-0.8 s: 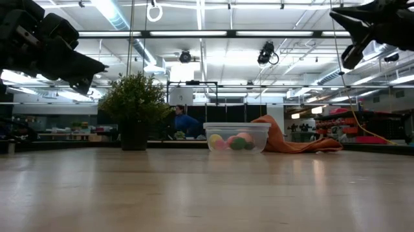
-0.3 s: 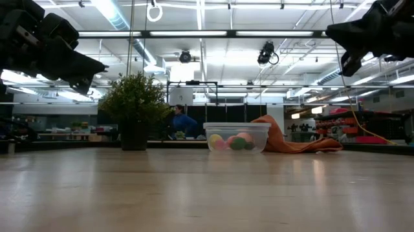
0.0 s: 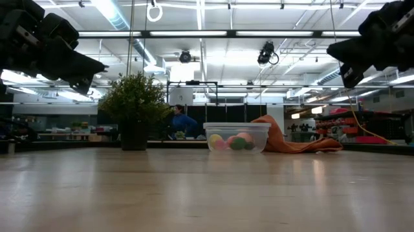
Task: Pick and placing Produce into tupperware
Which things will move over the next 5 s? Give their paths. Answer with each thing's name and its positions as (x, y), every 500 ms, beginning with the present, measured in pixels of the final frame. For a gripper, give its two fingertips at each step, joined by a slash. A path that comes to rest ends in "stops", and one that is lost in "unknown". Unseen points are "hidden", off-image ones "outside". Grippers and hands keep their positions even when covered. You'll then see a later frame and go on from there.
robot's right gripper: (327, 51)/(327, 51) (329, 57)/(329, 57) (328, 64)/(328, 64) stops

